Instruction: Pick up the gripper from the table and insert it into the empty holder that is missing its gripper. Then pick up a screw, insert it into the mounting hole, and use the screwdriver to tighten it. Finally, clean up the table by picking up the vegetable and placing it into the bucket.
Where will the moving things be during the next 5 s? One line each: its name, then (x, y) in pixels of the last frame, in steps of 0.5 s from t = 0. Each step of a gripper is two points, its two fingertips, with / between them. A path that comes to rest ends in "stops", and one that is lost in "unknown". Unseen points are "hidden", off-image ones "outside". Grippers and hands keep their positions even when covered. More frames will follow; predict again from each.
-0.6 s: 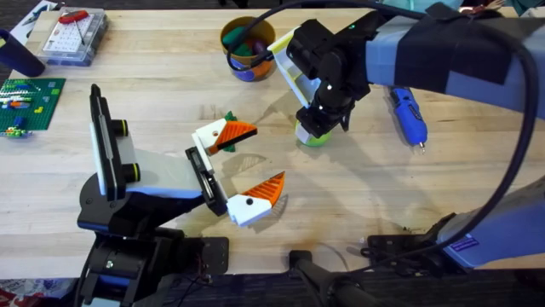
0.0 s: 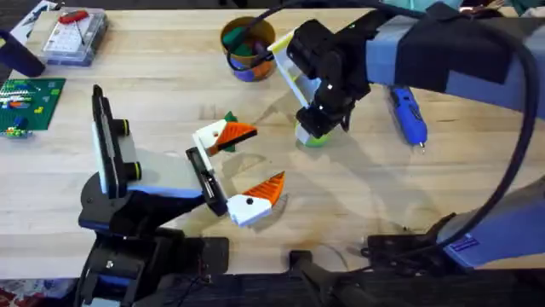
robot's right gripper: (312, 137)/(320, 131) (318, 120)/(327, 114) (335, 107)/(345, 101) (342, 124)/(352, 121) (330, 130)/(340, 126) (322, 125)/(331, 122) (324, 125)/(329, 123) (326, 123)/(326, 123) (337, 130)/(337, 130) (348, 102)/(348, 102) (349, 85)/(349, 85)

